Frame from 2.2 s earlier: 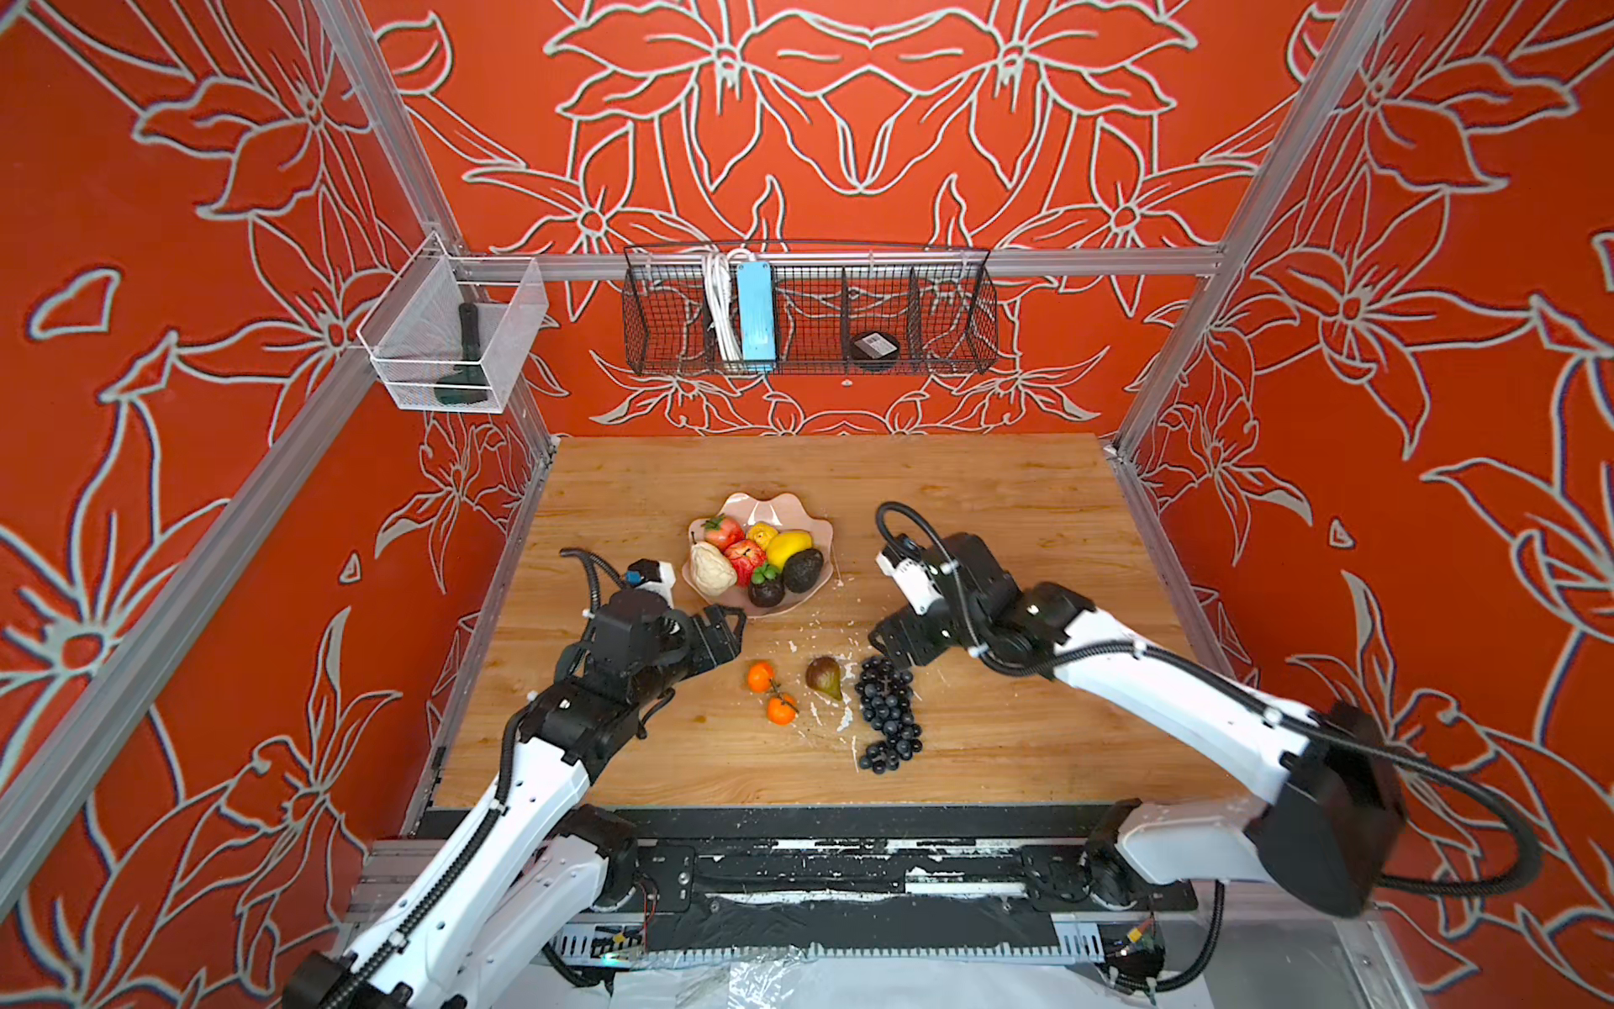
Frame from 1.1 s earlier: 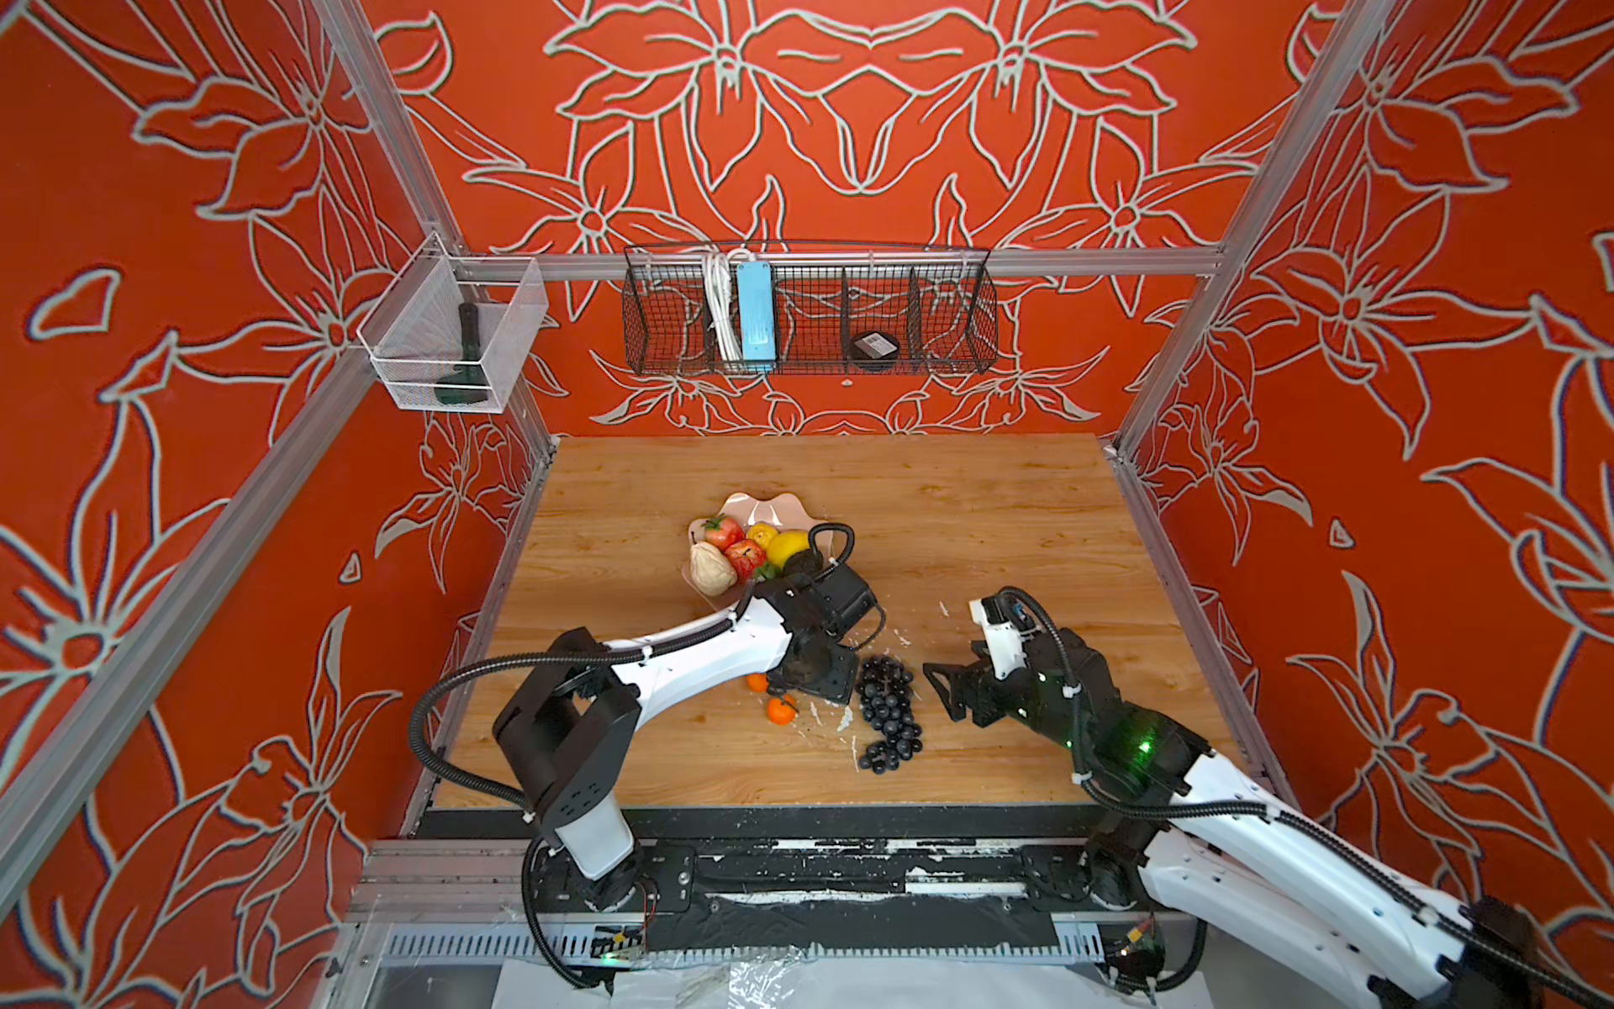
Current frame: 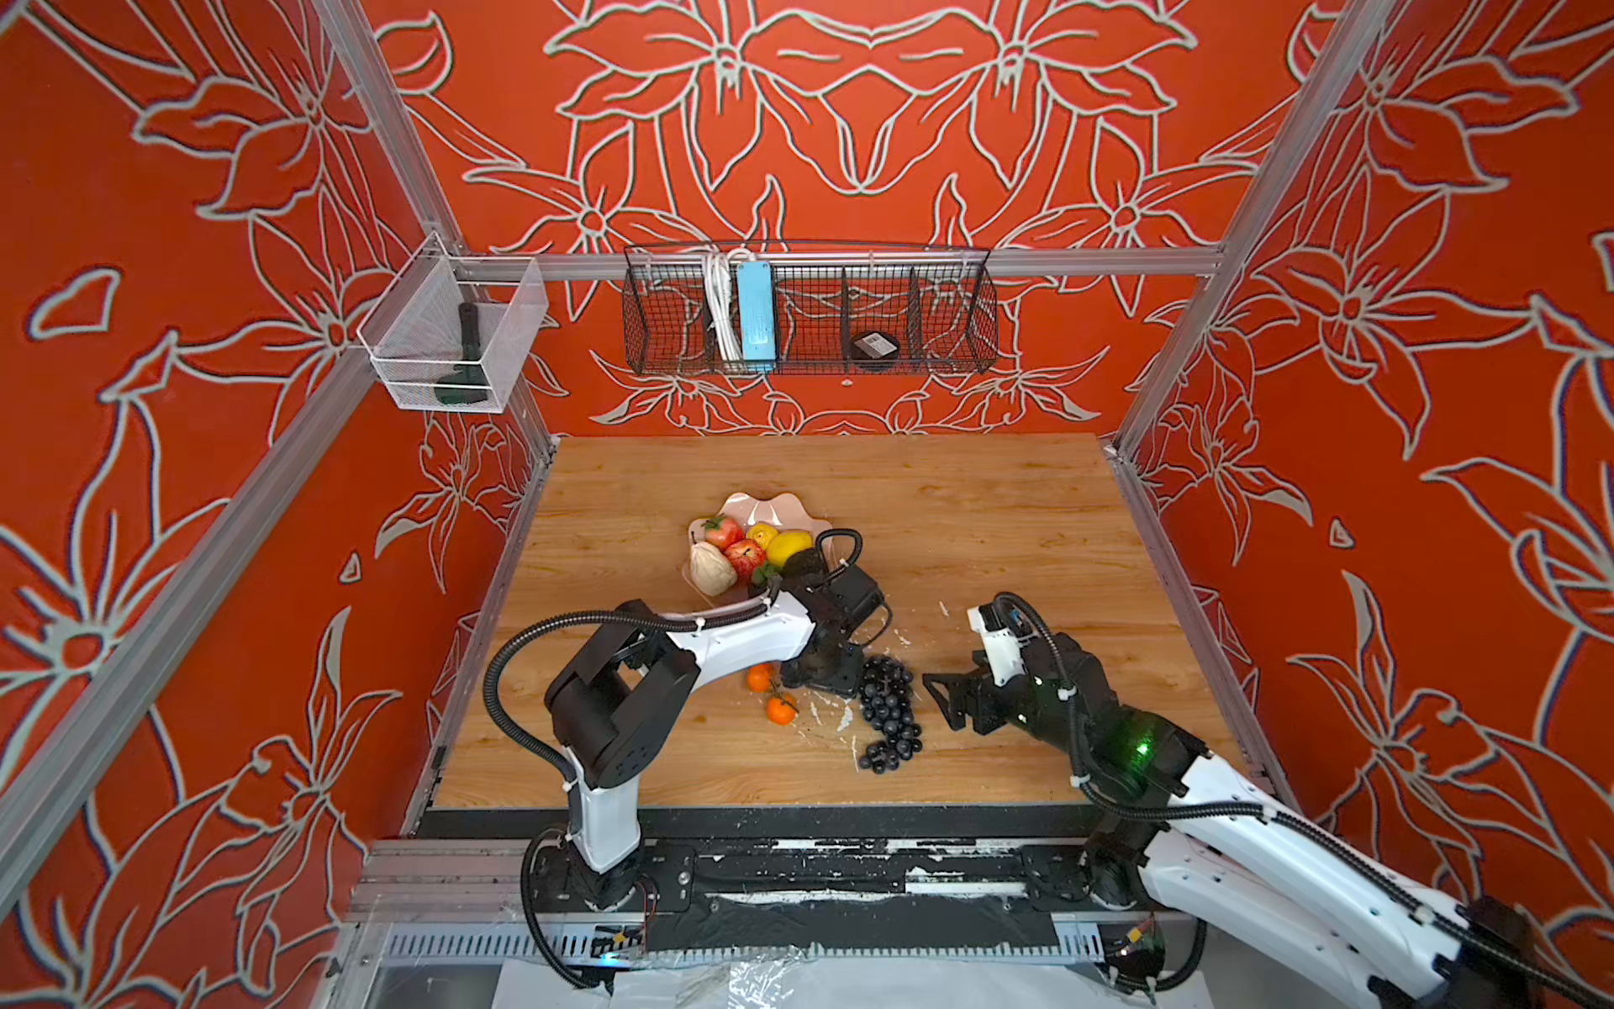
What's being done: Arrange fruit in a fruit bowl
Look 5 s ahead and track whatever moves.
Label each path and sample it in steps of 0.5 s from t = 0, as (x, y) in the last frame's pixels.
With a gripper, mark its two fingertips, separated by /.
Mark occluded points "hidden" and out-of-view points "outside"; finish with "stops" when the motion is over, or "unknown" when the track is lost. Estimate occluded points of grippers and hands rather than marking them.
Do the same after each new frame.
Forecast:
left gripper: (815, 666)/(837, 686) (815, 666)/(837, 686) (817, 656)/(840, 676) (813, 634)/(832, 655) stops
right gripper: (923, 684)/(933, 671) (920, 684)/(931, 671) (913, 686)/(923, 674) (876, 693)/(890, 670) (832, 696)/(853, 665) (822, 686)/(842, 658) (822, 684)/(842, 657) stops

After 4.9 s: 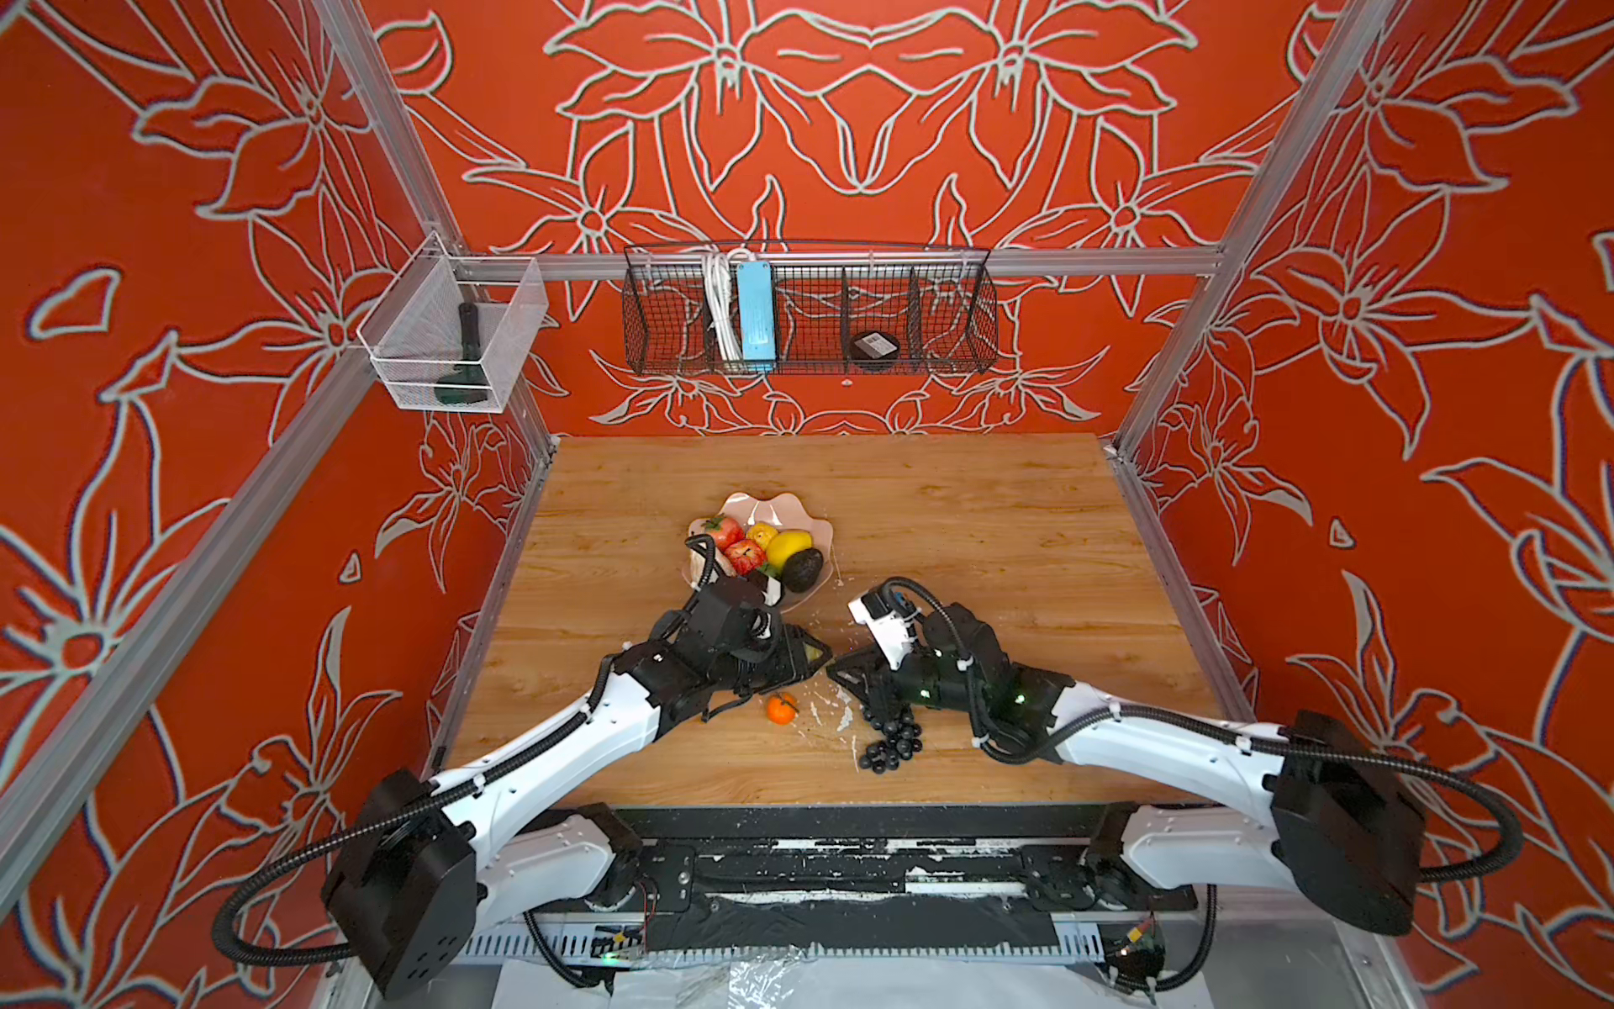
green-brown pear: (810, 653) (810, 650) (810, 648) (810, 648) (810, 648) (812, 641) (802, 626) (802, 544) (788, 511) stops
left gripper: (812, 636)/(830, 658) (809, 633)/(827, 655) (807, 631)/(825, 653) (807, 630)/(825, 654) (807, 628)/(827, 656) (797, 618)/(817, 658) (754, 608)/(774, 631) (707, 639)/(731, 647) (692, 651)/(717, 650) stops
right gripper: (825, 674)/(842, 651) (822, 665)/(837, 645) (820, 663)/(835, 643) (820, 663)/(835, 644) (822, 663)/(835, 646) (825, 656)/(835, 641) (815, 638)/(825, 626) (813, 557)/(823, 541) (798, 522)/(809, 504) stops

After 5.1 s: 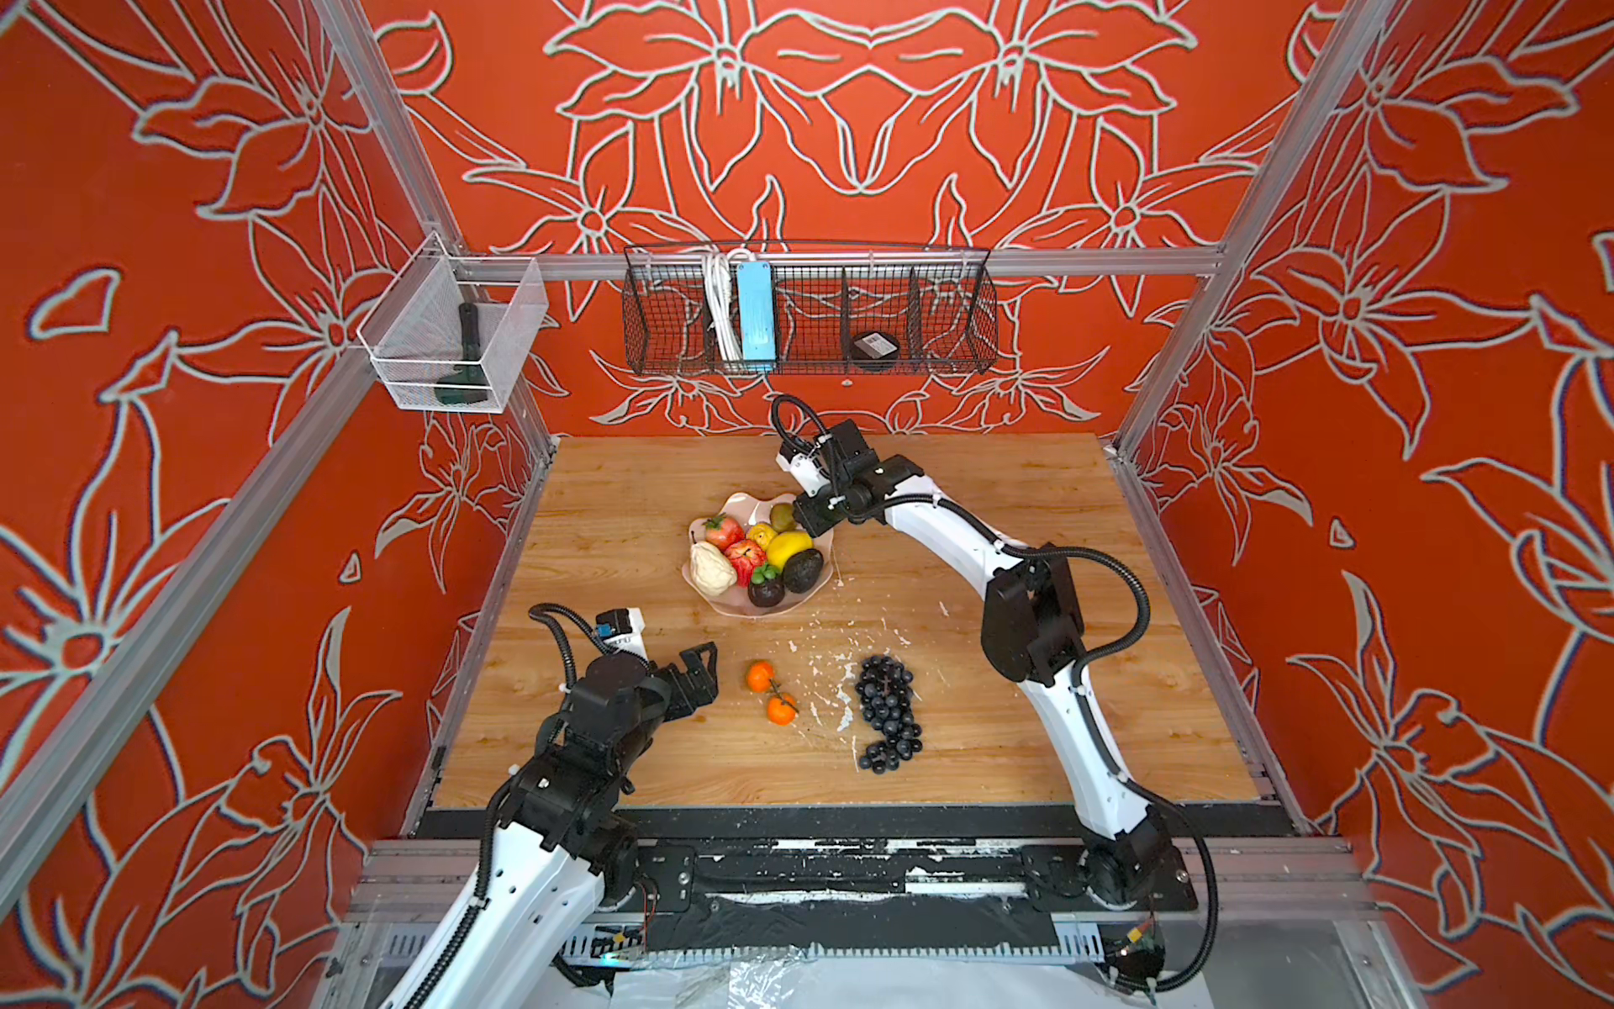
left gripper: (694, 651)/(716, 646) (694, 651)/(716, 646) (709, 647)/(729, 649) (736, 645)/(756, 661) (766, 664)/(785, 694) (763, 680)/(786, 708) (760, 686)/(784, 714) (759, 688)/(780, 714) (759, 690)/(776, 711) stops
right gripper: (792, 525)/(799, 504) (789, 522)/(797, 497) (823, 543)/(832, 520) (899, 613)/(911, 596) (944, 675)/(957, 660) (949, 670)/(978, 653) stops

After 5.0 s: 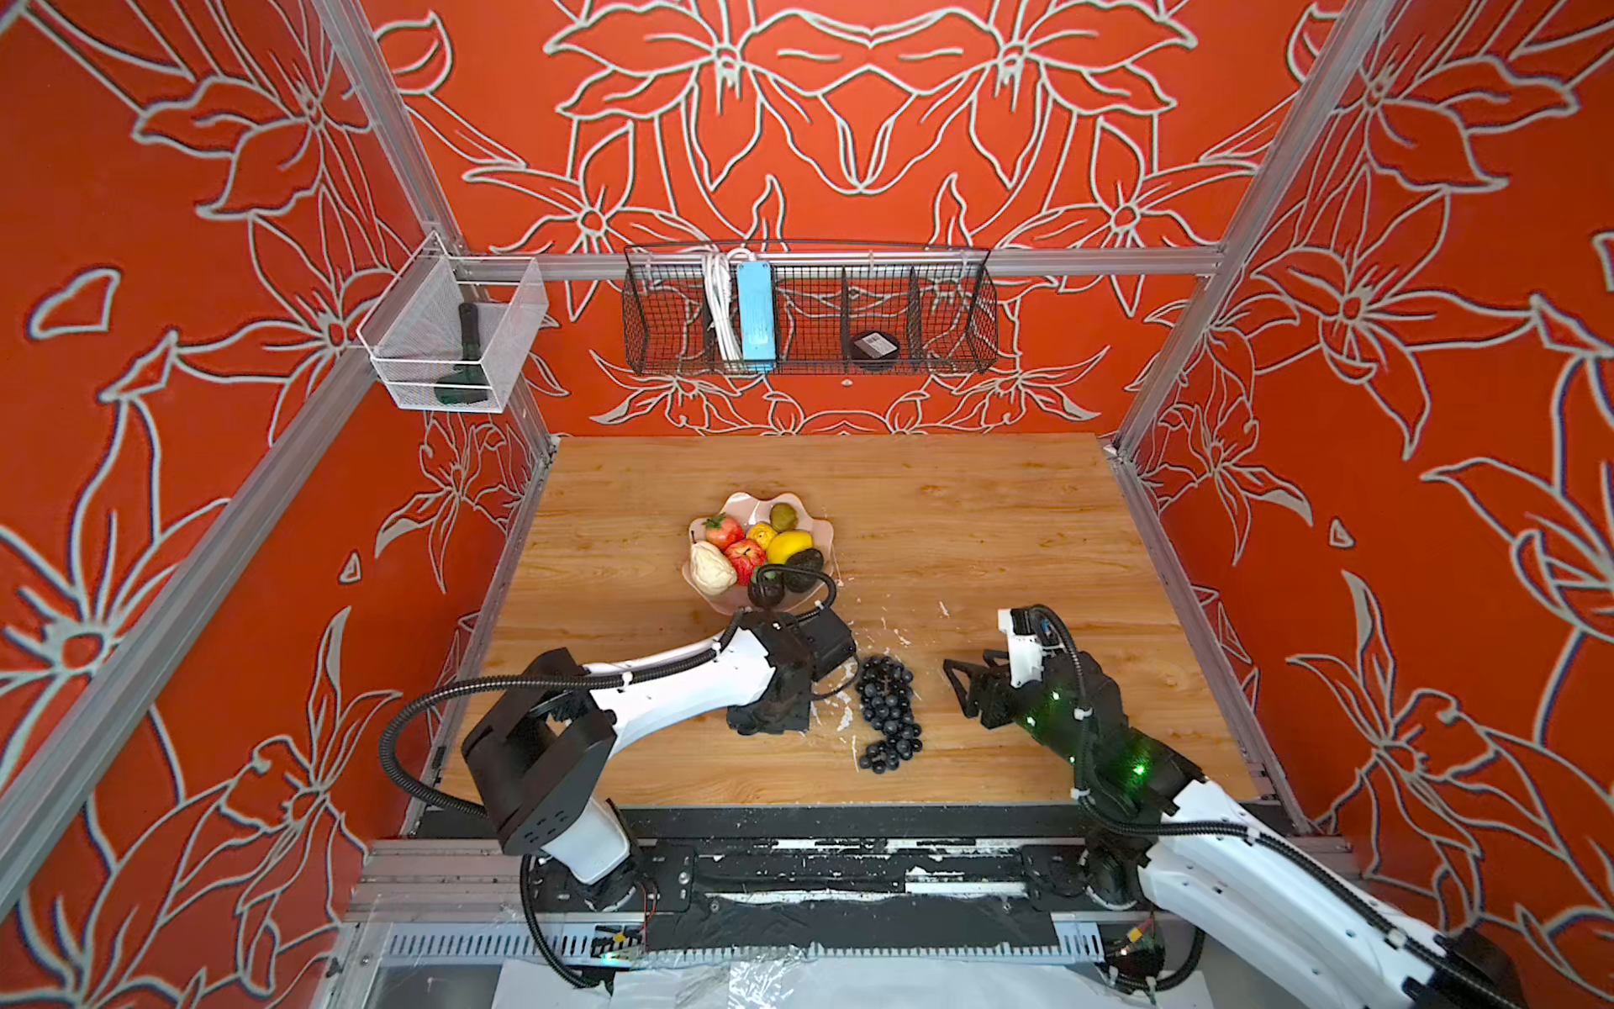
pair of small oranges on a stem: hidden hidden (779, 560) (779, 558) (777, 578) (771, 585) (767, 587) stops
left gripper: (762, 694)/(772, 704) (762, 676)/(772, 686) (769, 595)/(779, 605) (769, 561)/(779, 570) (767, 575)/(777, 581) (761, 580)/(771, 585) (757, 582)/(767, 587) (753, 589)/(767, 592) (747, 592)/(771, 589) (746, 588)/(774, 578) (759, 590)/(782, 603)

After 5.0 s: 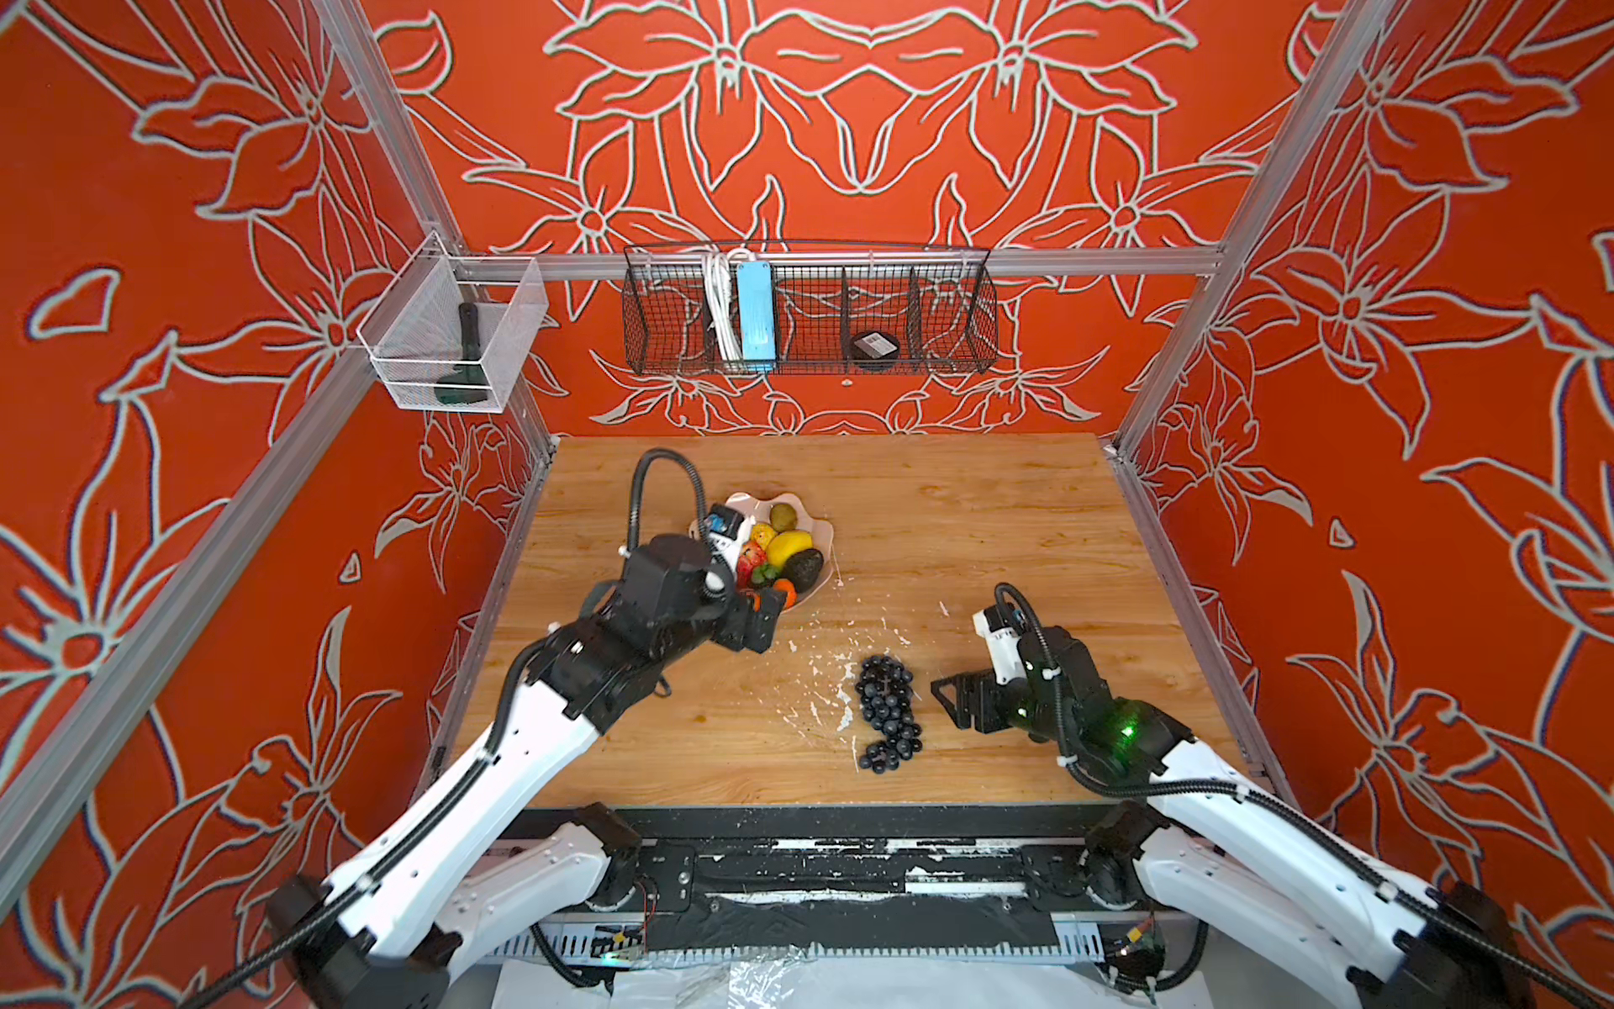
bunch of dark grapes: (888, 711) (888, 711) (888, 711) (888, 711) (888, 711) (883, 709) (883, 686) (881, 649) (869, 614) (834, 544) (784, 503)
left gripper: (759, 590)/(782, 603) (714, 651)/(736, 651) (716, 665)/(738, 665) (714, 671)/(736, 668) stops
right gripper: (931, 689)/(956, 674) (913, 729)/(920, 701) (877, 723)/(885, 689) (865, 726)/(883, 691) (870, 724)/(888, 696) (870, 716)/(885, 694) (870, 693)/(885, 671) (869, 657)/(884, 634) (859, 622)/(874, 599) (825, 552)/(839, 529) (778, 509)/(789, 487)

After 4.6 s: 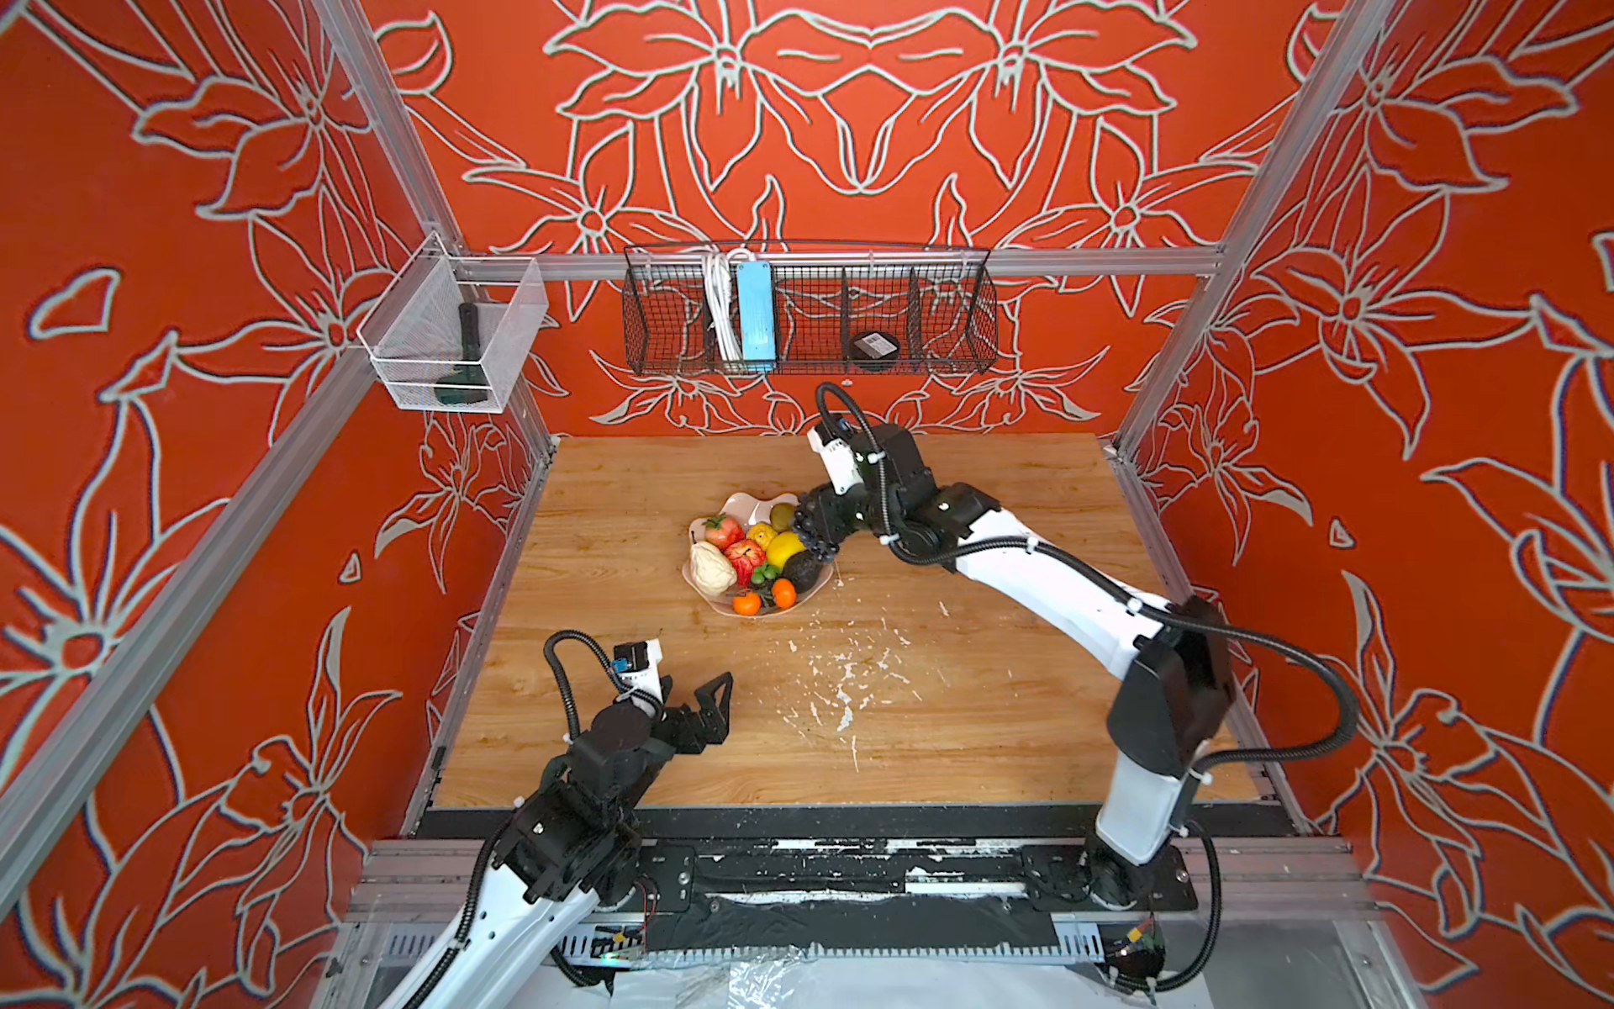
bunch of dark grapes: (820, 520) (771, 497) (755, 494) (756, 503) (764, 514) (771, 522) stops
left gripper: (709, 684)/(731, 674) (713, 684)/(738, 674) (715, 684)/(739, 672) (716, 684)/(739, 671) (716, 684)/(740, 671) (716, 684)/(741, 671) (701, 666)/(731, 656) (663, 622)/(704, 618) (625, 578)/(678, 580) (621, 595)/(674, 600) (635, 598)/(681, 600)
right gripper: (812, 527)/(825, 504) (765, 503)/(776, 480) (750, 498)/(760, 477) (750, 505)/(760, 485) (756, 516)/(766, 495) (761, 522)/(771, 497) (796, 531)/(811, 506) (877, 546)/(905, 530) (958, 562)/(998, 553) (999, 574)/(1092, 569) (1009, 593)/(1097, 591)

